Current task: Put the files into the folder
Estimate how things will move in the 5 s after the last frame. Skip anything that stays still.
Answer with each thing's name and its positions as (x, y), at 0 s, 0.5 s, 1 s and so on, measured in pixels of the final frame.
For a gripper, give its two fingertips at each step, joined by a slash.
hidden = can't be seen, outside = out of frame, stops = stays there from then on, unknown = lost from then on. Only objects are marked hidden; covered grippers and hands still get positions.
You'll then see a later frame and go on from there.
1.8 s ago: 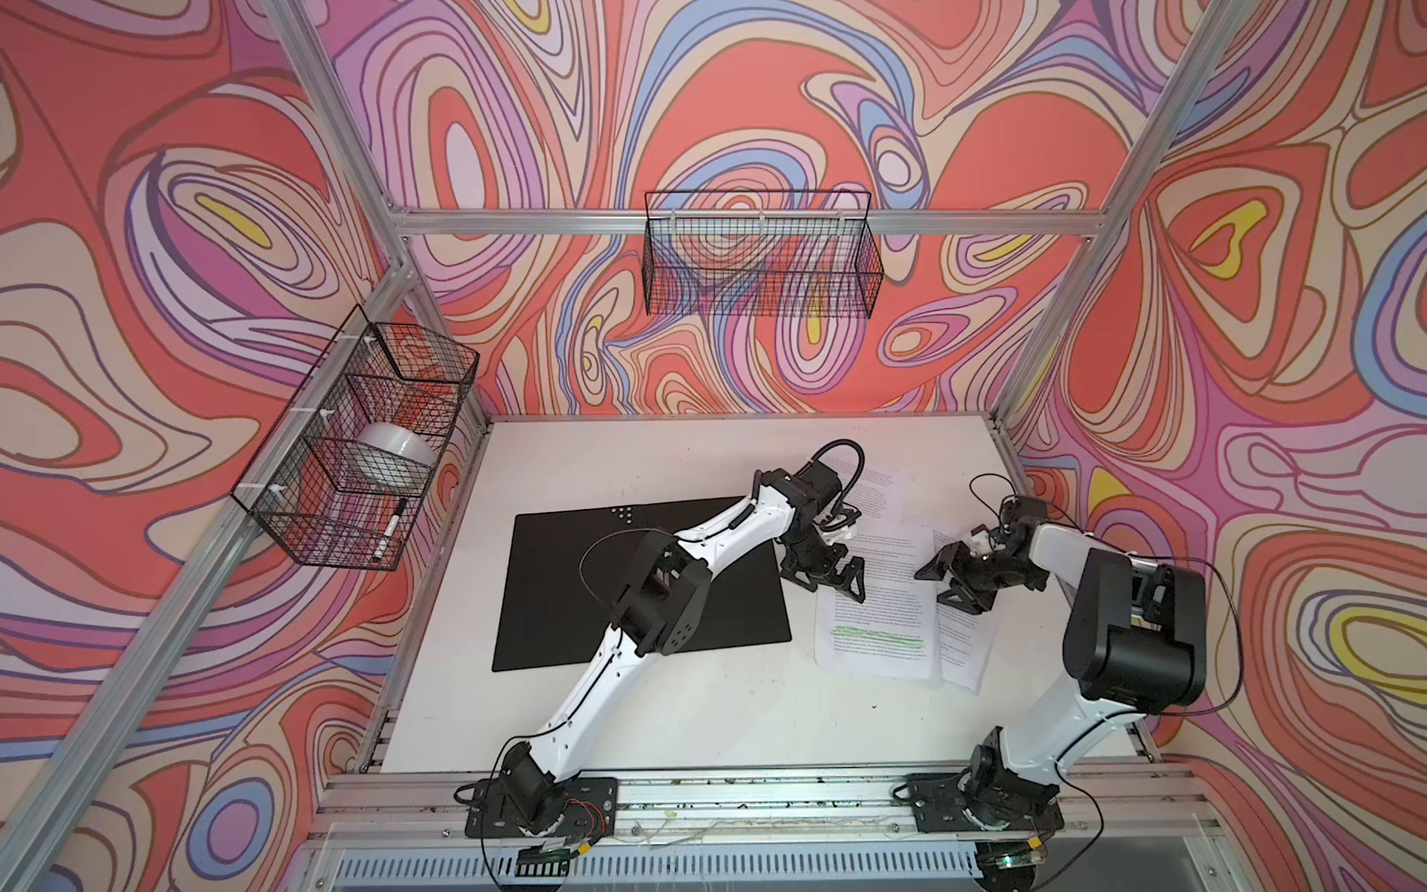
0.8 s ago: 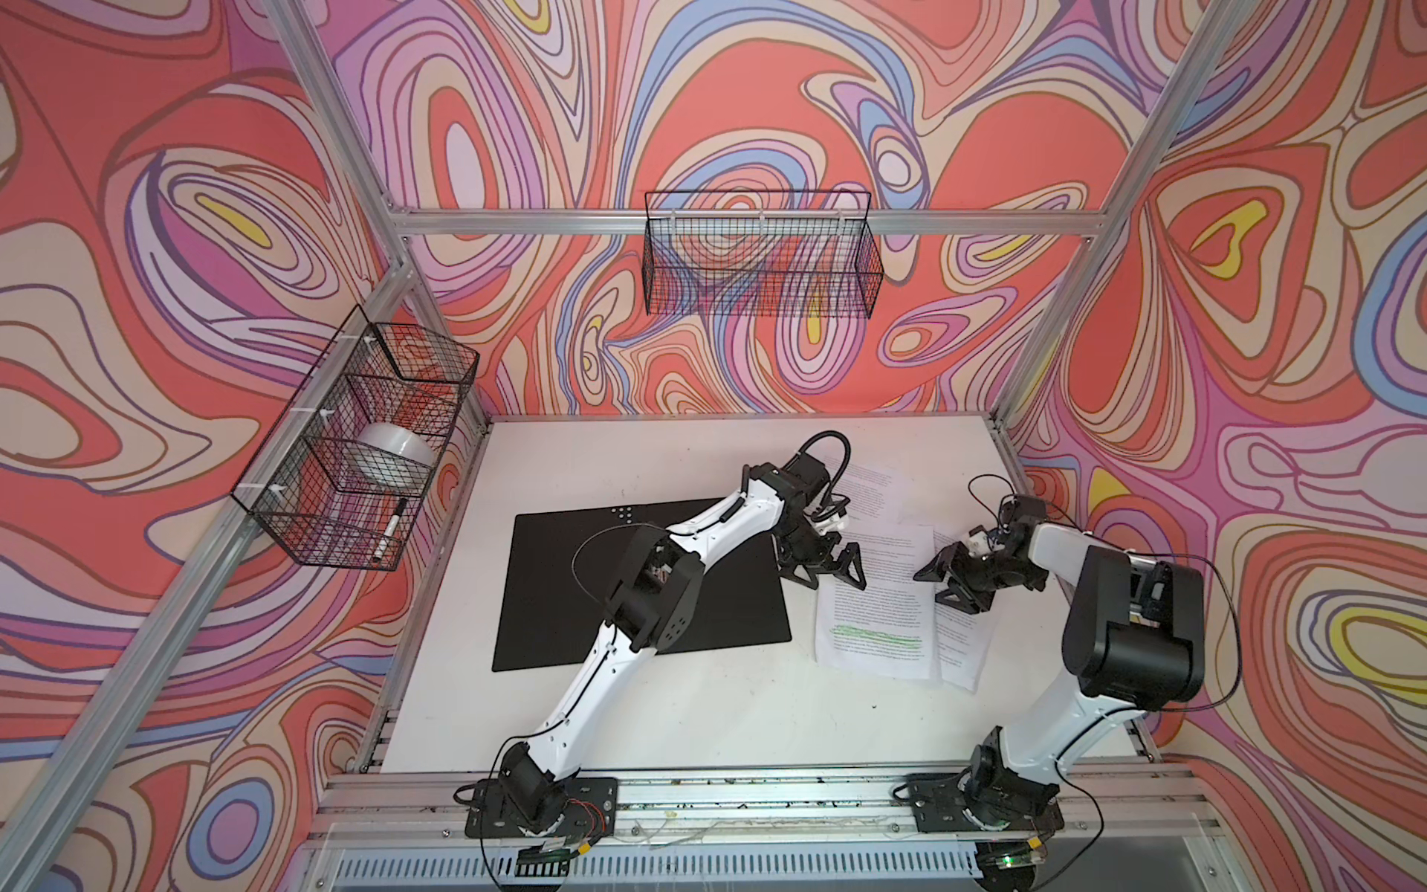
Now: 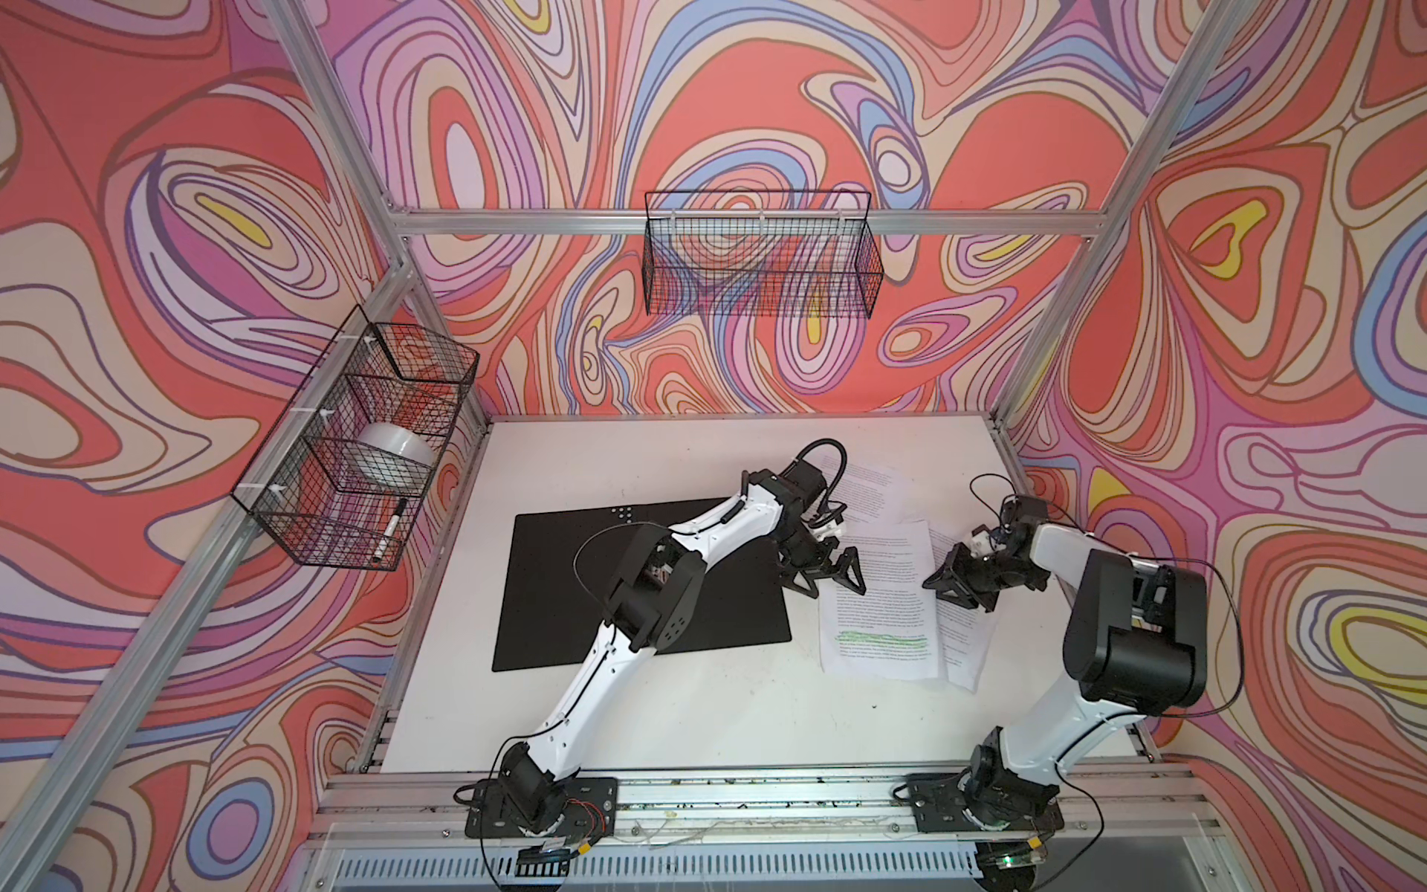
printed sheet with green highlighting: (881, 598) (877, 596) (889, 546) (859, 510) (773, 522) (740, 548) (729, 567) stops
robot's left gripper: (819, 596)/(863, 592) (819, 580)/(863, 583) (777, 494)/(823, 505) (660, 428)/(712, 431) (607, 417)/(658, 408) (616, 434)/(665, 422) stops
robot's right gripper: (923, 586)/(932, 595) (929, 590)/(929, 591) (933, 546)/(934, 546) (860, 467)/(861, 467) (783, 479)/(784, 480) (778, 533)/(778, 533) (778, 547)/(779, 548) (772, 545)/(773, 545) (769, 540)/(770, 541) (768, 556)/(769, 556) (765, 553)/(774, 559)

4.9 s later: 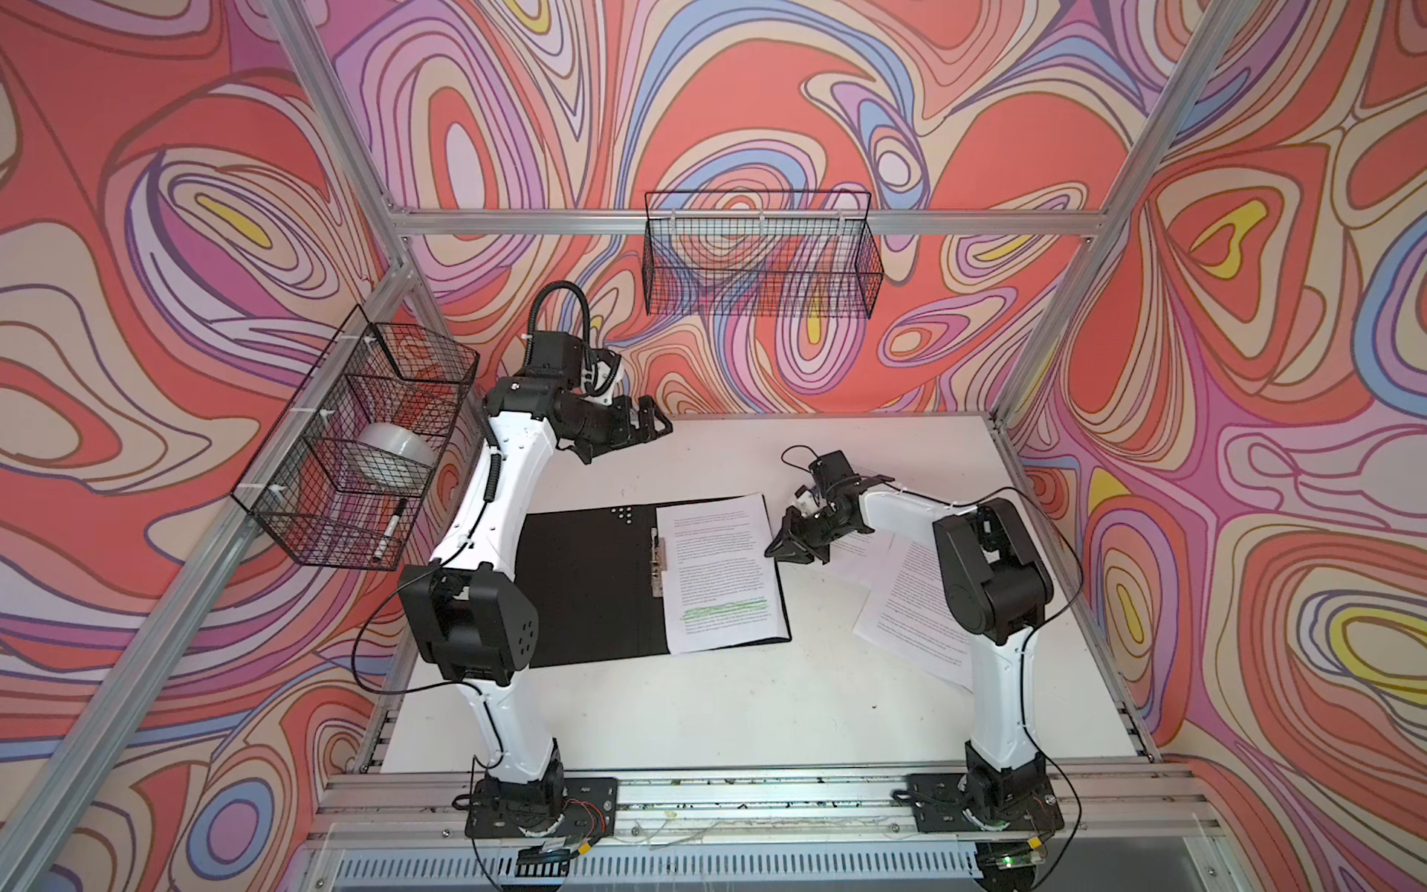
robot's left gripper: (623, 442)/(669, 428) (624, 445)/(670, 430) (625, 446)/(671, 431) (629, 452)/(675, 438) (631, 452)/(678, 439) (631, 448)/(678, 437) (634, 453)/(682, 443) (696, 516)/(738, 515) (712, 544)/(751, 543) (708, 551)/(748, 550) (702, 504)/(749, 509)
robot's right gripper: (766, 554)/(771, 558) (773, 550)/(785, 557) (769, 578)/(774, 580) (763, 583)/(767, 585) (759, 579)/(764, 582) (761, 558)/(765, 560) (762, 587)/(766, 588) (769, 564)/(772, 565) stops

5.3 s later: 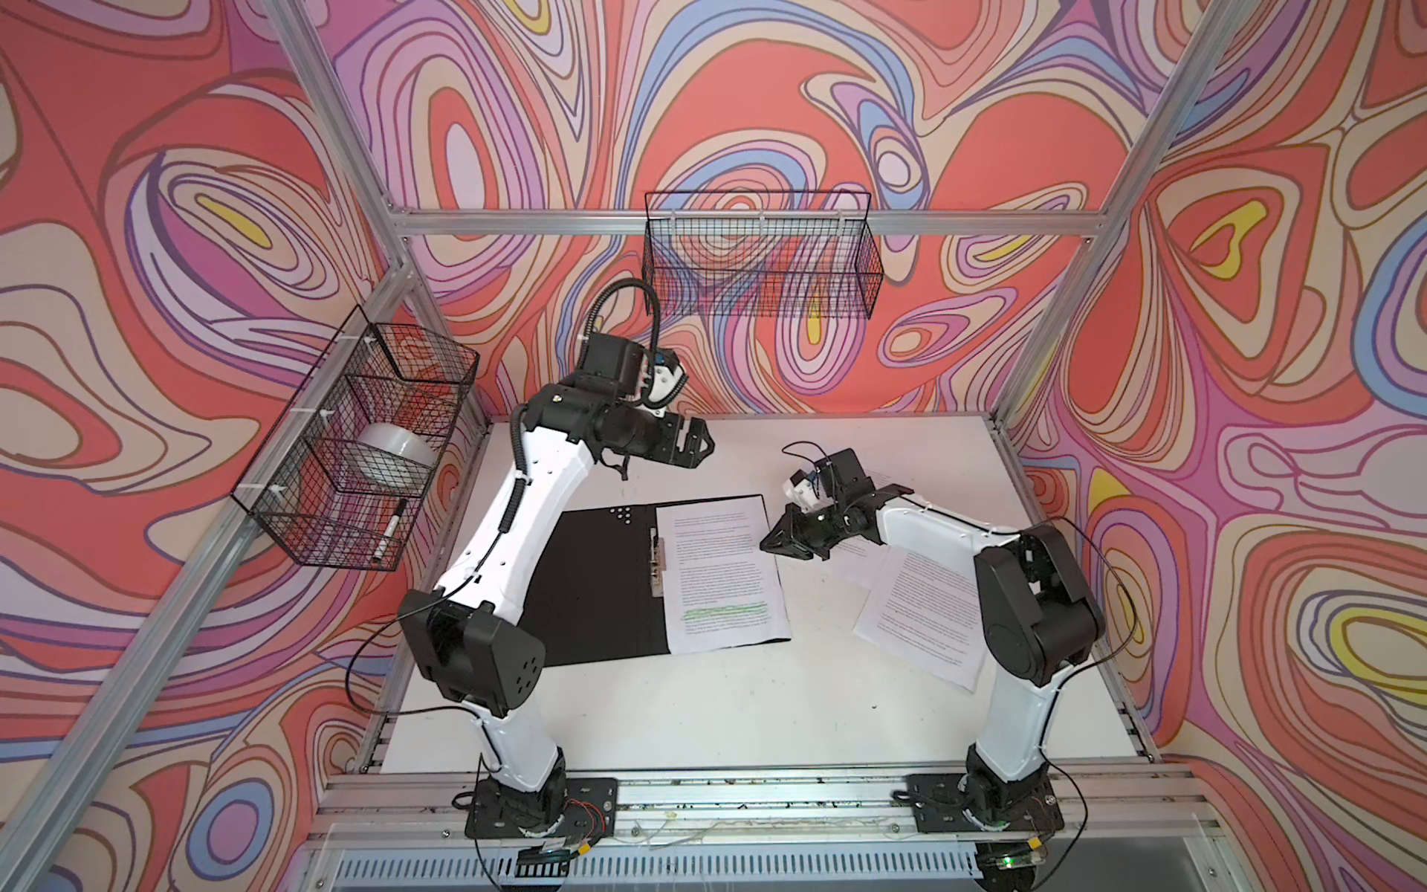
robot's left gripper: (659, 438)/(711, 448) (593, 449)/(645, 444) (613, 518)/(659, 509) (599, 490)/(645, 477) (597, 486)/(642, 470) (598, 492)/(643, 476) (598, 496)/(643, 479) (598, 497)/(643, 480) (598, 496)/(643, 480) (605, 459)/(650, 453) (659, 482)/(705, 491)
robot's right gripper: (760, 547)/(765, 549) (746, 578)/(751, 579) (738, 559)/(742, 560) (703, 614)/(707, 613) (677, 656)/(682, 655) (670, 662)/(674, 660) (669, 663)/(673, 662) (664, 660)/(668, 658) (666, 661)/(672, 658) (735, 545)/(748, 543) (843, 515)/(884, 521)

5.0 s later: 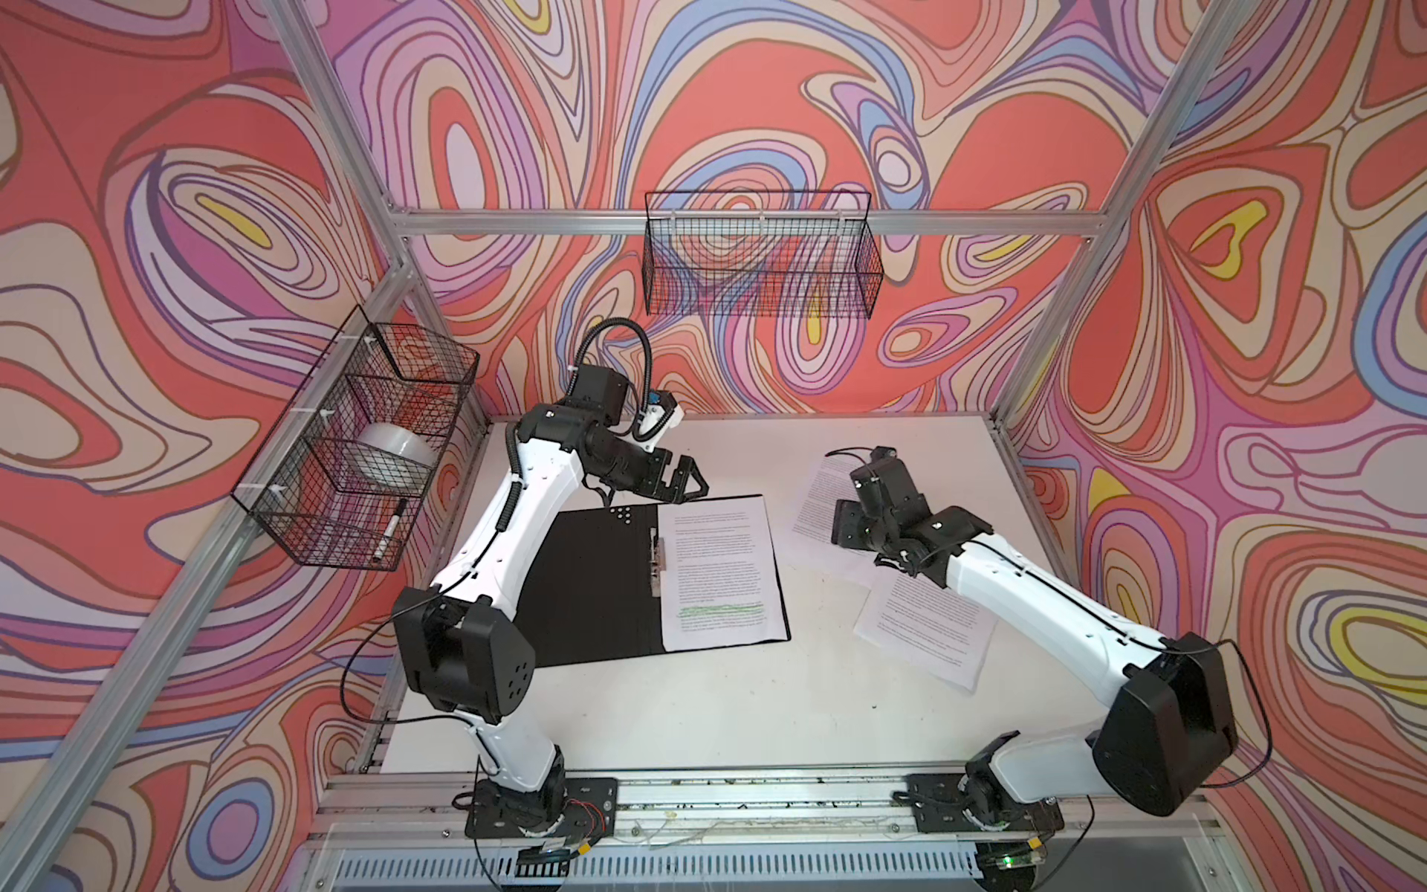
robot's right gripper: (836, 517)/(876, 522) (906, 523)/(948, 541) (936, 551)/(978, 575) (949, 557)/(990, 585) (945, 562)/(989, 591) (979, 584)/(1023, 622) (976, 597)/(1016, 634) (976, 599)/(1012, 632) (977, 599)/(1006, 626) (981, 602)/(1001, 620) (983, 604)/(992, 613)

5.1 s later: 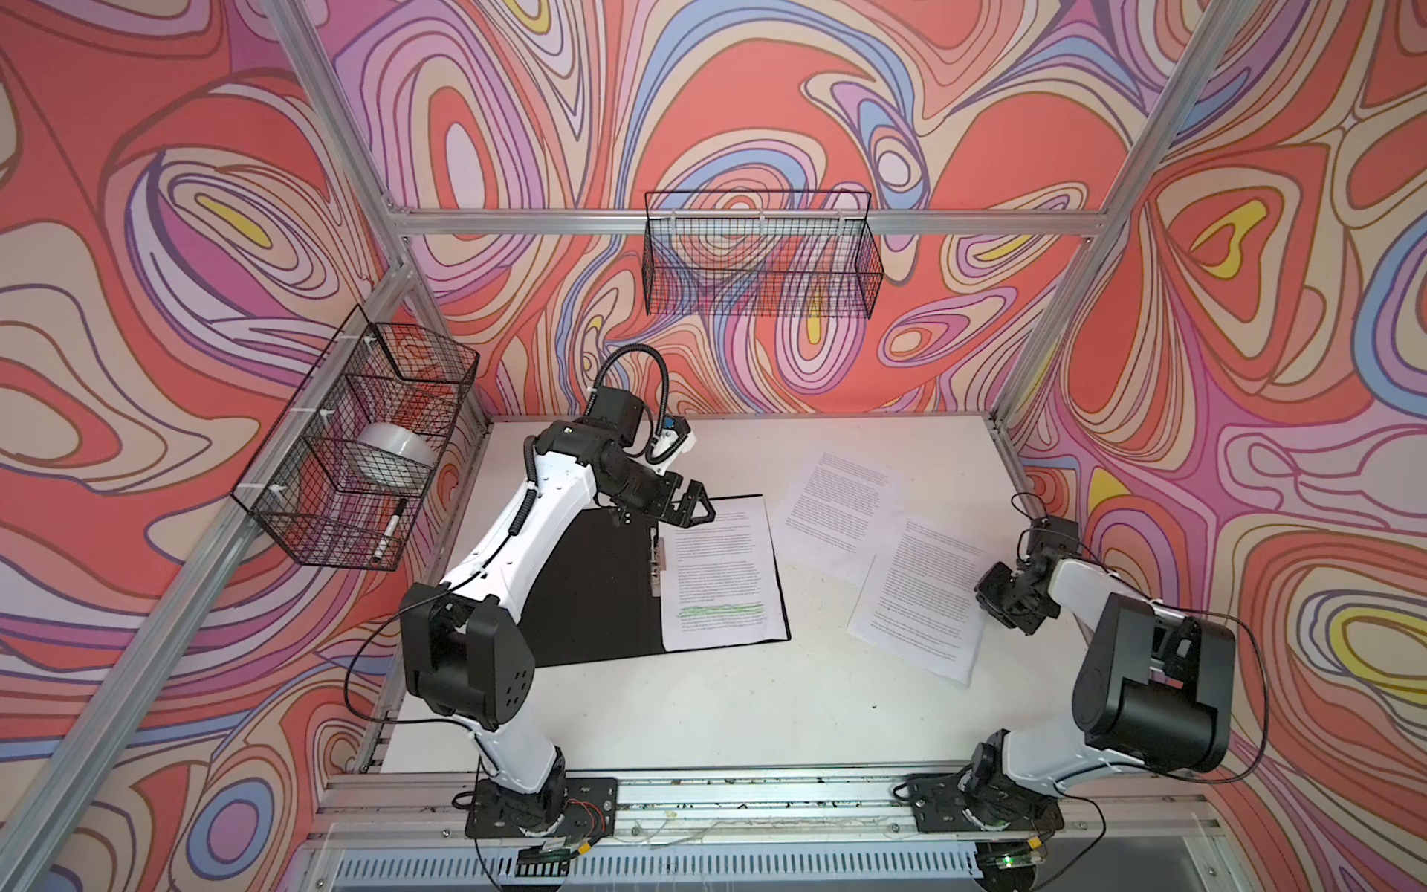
robot's left gripper: (668, 505)/(712, 517) (668, 504)/(712, 516) (668, 504)/(712, 516) (669, 505)/(712, 517) (669, 506)/(712, 518) (668, 509)/(712, 520) (675, 509)/(718, 519) (776, 535)/(814, 554) (825, 567)/(864, 585) (827, 587)/(867, 605) (838, 601)/(879, 619)

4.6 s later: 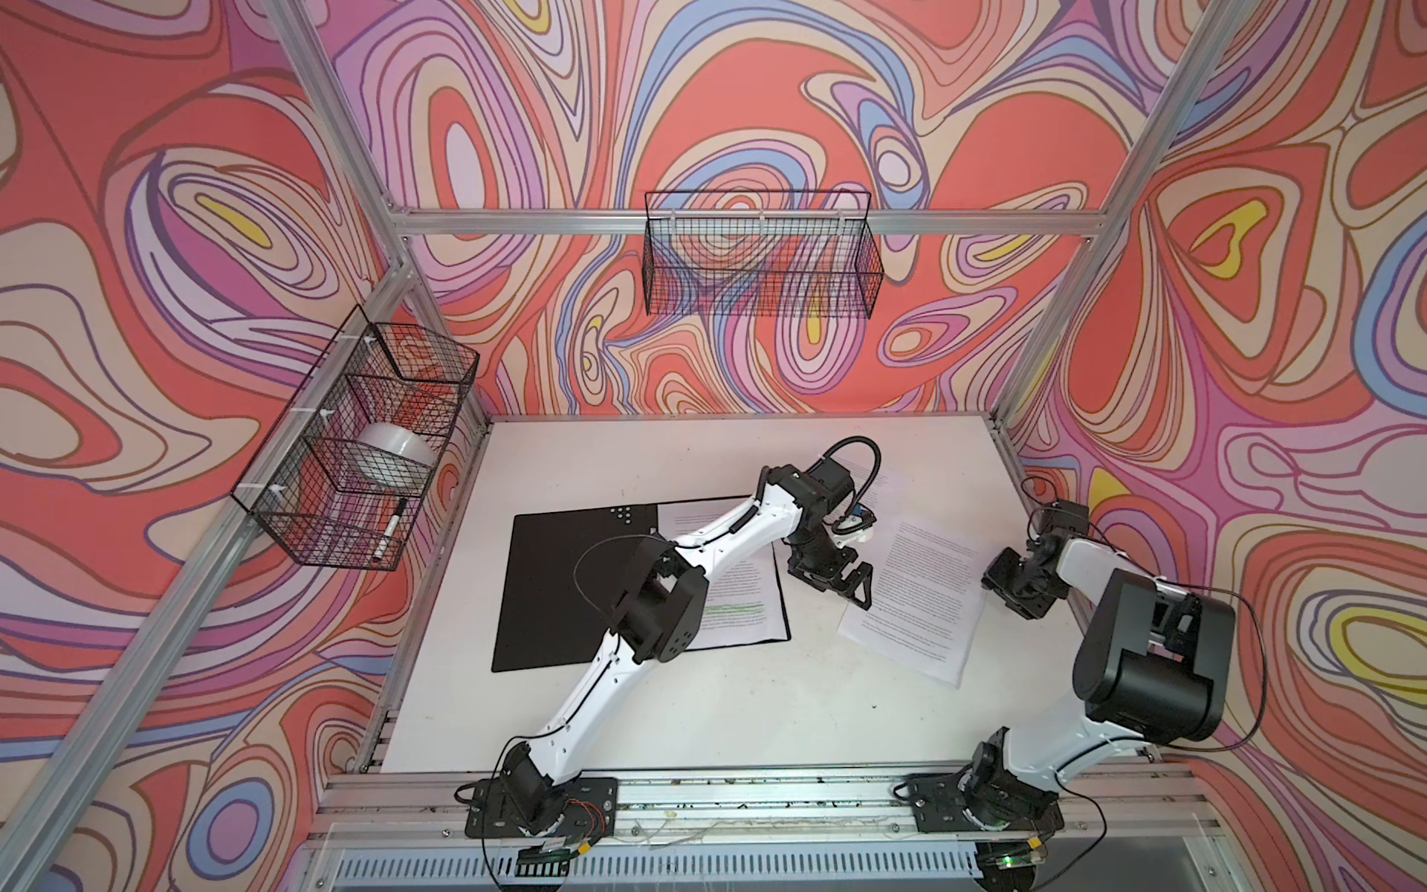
densely printed white sheet: (916, 598) (916, 598) (916, 598) (919, 600) (921, 602) (921, 604) (921, 606) (924, 607) (928, 607) (928, 603) (881, 573)
robot's left gripper: (827, 590)/(868, 607) (837, 603)/(879, 622) (835, 609)/(877, 628) (845, 616)/(886, 632) (852, 619)/(893, 632) (860, 620)/(899, 629) (869, 625)/(894, 629) (875, 630)/(887, 632) (874, 634)/(876, 634) (883, 621)/(884, 622) (843, 599)/(845, 599)
robot's right gripper: (985, 586)/(1007, 604) (987, 587)/(1007, 606) (984, 584)/(1004, 603) (979, 579)/(997, 597) (972, 576)/(988, 594) (966, 575)/(981, 593) (966, 576)/(981, 593) (967, 576)/(981, 593) (970, 579)/(984, 597) (979, 578)/(996, 598) (990, 539)/(1006, 559)

